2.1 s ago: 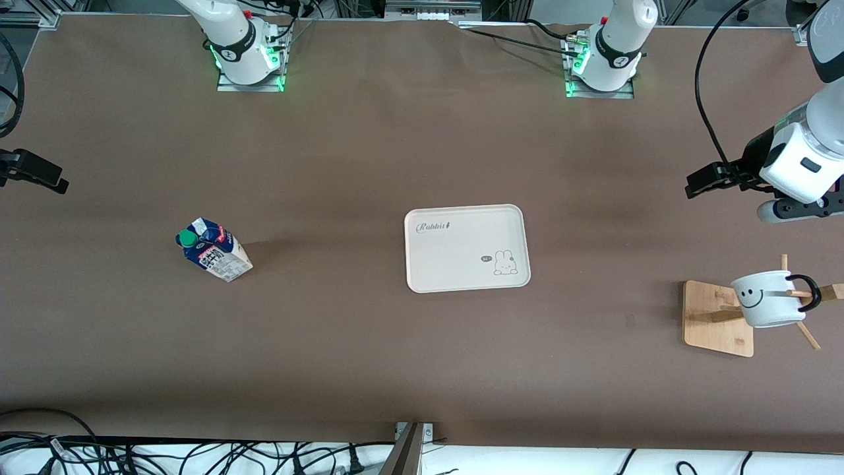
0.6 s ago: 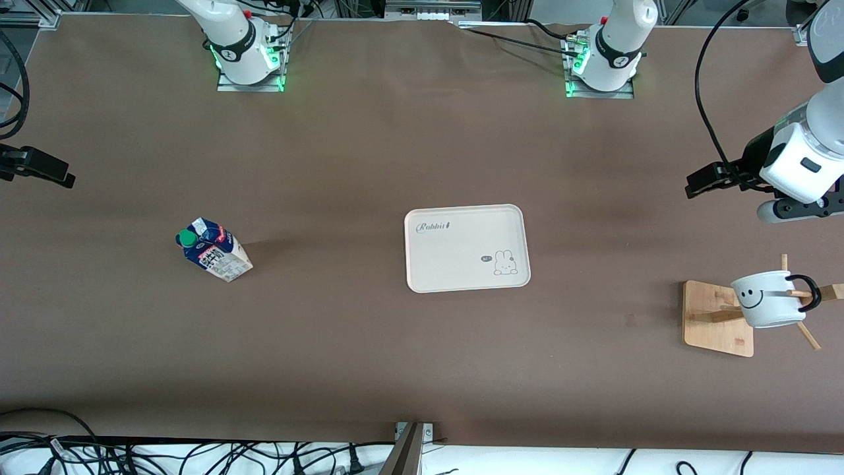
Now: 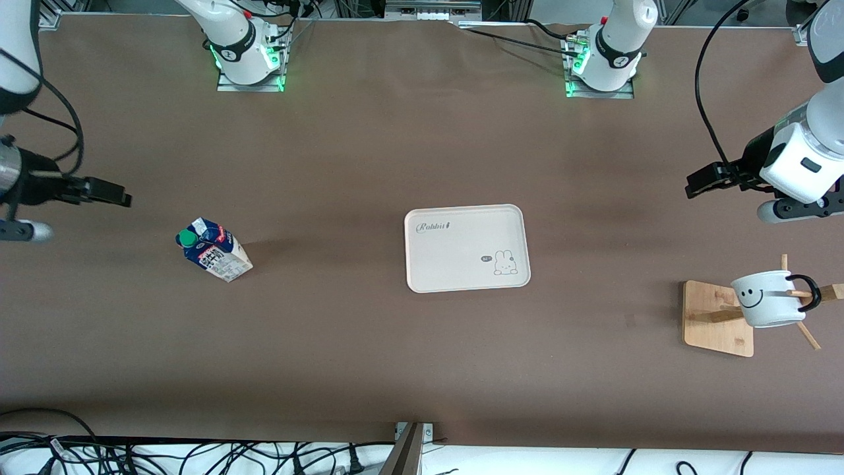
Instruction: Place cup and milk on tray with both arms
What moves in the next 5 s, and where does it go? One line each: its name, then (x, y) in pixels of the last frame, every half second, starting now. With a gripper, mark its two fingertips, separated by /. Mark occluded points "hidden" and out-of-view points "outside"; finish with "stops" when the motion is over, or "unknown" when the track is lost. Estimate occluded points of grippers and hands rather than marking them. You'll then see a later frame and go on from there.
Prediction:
robot's left gripper: (689, 193)/(737, 187) (689, 193)/(737, 187) (689, 193)/(737, 187) (689, 193)/(737, 187) (689, 193)/(738, 187) (690, 194)/(739, 187) (691, 194)/(739, 187) (691, 194)/(739, 187) (691, 194)/(740, 187) (692, 195)/(741, 187) (703, 211)/(753, 203)
robot's right gripper: (81, 199)/(127, 201) (109, 226)/(151, 221) (114, 228)/(155, 224) (135, 221)/(170, 240) (142, 219)/(170, 247) (163, 230)/(191, 257) (174, 233)/(200, 261) (175, 232)/(201, 259) (171, 226)/(197, 253) (173, 222)/(199, 249) (174, 219)/(201, 246)

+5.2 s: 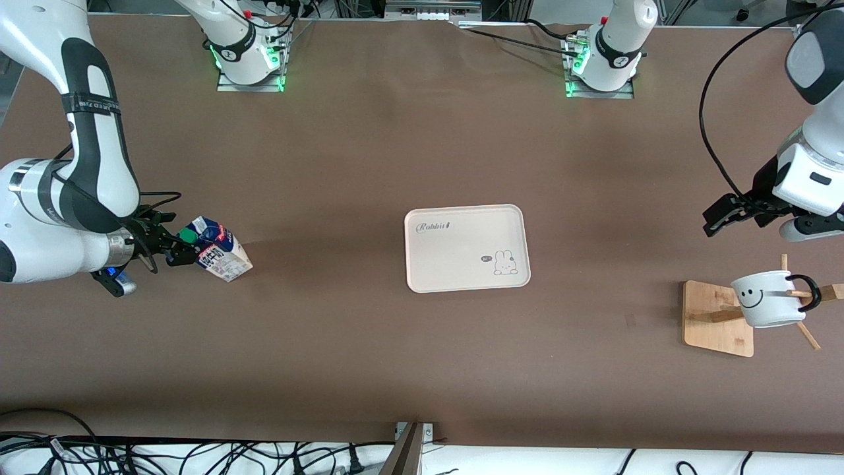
blue and white milk carton: (216, 249) (218, 249) (220, 248) (223, 240) (207, 244) (196, 248) (200, 252) (222, 251) (262, 242) (313, 236) (373, 234)
robot's left gripper: (707, 232)/(755, 224) (702, 237)/(743, 228) (697, 238)/(738, 231) (700, 249)/(740, 242) (704, 258)/(745, 251) (696, 269)/(739, 264) (706, 276)/(752, 273) (708, 283)/(756, 282) (713, 289)/(762, 287) (731, 288)/(783, 286) (736, 291)/(776, 289)
robot's right gripper: (174, 218)/(201, 245) (176, 217)/(204, 243) (190, 221)/(217, 245) (219, 230)/(230, 238) (218, 236)/(220, 237) (197, 243)/(199, 243) (205, 243)/(207, 244) (214, 241)/(217, 242) (247, 232)/(249, 232) (314, 221)/(316, 221) (380, 215)/(383, 215)

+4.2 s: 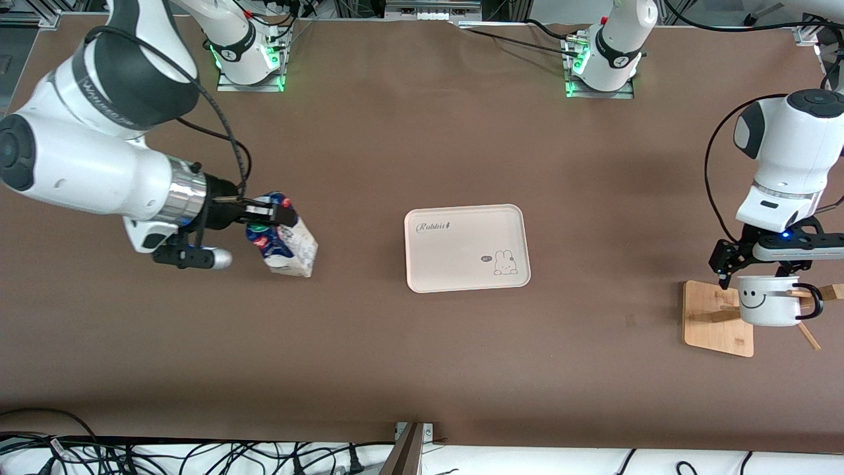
blue and white milk carton: (282, 237) (342, 235) (403, 233) (421, 234) (437, 245) (435, 242) (430, 236) (425, 230) (431, 235) (441, 231) (445, 230)
white smiley mug: (773, 300) (775, 300) (778, 300) (779, 302) (776, 303) (746, 298) (713, 293) (680, 287) (646, 263) (621, 255) (609, 251)
robot's left gripper: (724, 288)/(775, 287) (732, 288)/(782, 287) (744, 293)/(765, 292) (747, 294)/(751, 294) (743, 294)/(748, 294) (727, 296)/(731, 296) (680, 296)/(685, 297) (651, 274)/(656, 275) (622, 244)/(626, 245) (601, 235)/(605, 236) (594, 230)/(598, 231)
robot's right gripper: (282, 222)/(285, 222) (345, 221)/(347, 221) (408, 212)/(410, 211) (423, 215)/(425, 214) (441, 228)/(443, 227) (437, 230)/(440, 229) (432, 215)/(434, 215) (431, 213)/(433, 213) (433, 218)/(436, 218) (433, 223)/(445, 220) (423, 225)/(459, 217)

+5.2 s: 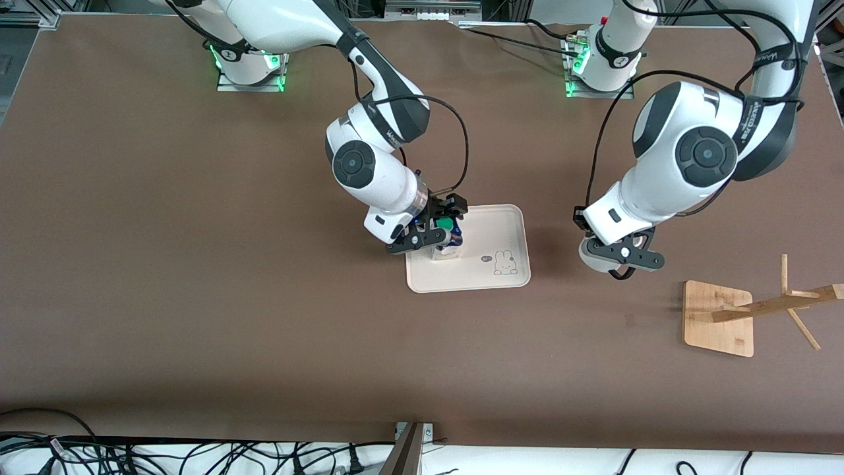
white smiley mug: (603, 251) (563, 248) (517, 245) (511, 245) (506, 244) (505, 244) (508, 244) stops
robot's left gripper: (587, 233)/(591, 234) (549, 231)/(552, 232) (511, 222)/(515, 223) (499, 219)/(502, 220) (490, 226)/(493, 226) (489, 230)/(503, 234) (481, 232)/(516, 240) (491, 238)/(527, 246) (523, 242)/(563, 248) (549, 240)/(591, 245) (642, 204)/(691, 203)
robot's right gripper: (424, 226)/(460, 217) (404, 218)/(445, 207) (237, 200)/(287, 200) (78, 207)/(130, 213) (56, 203)/(107, 211) (61, 197)/(112, 204) (62, 202)/(113, 205) (53, 195)/(104, 199) (42, 191)/(93, 196) (41, 183)/(95, 187) (46, 191)/(97, 191)

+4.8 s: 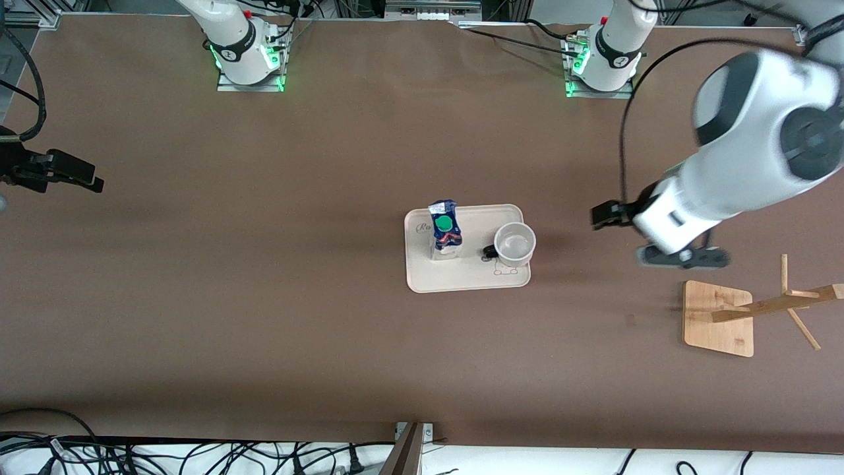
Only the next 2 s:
robot's left gripper: (595, 224)/(641, 227) (681, 174)/(731, 169) (686, 173)/(734, 167) (696, 172)/(744, 165) (699, 175)/(747, 168)

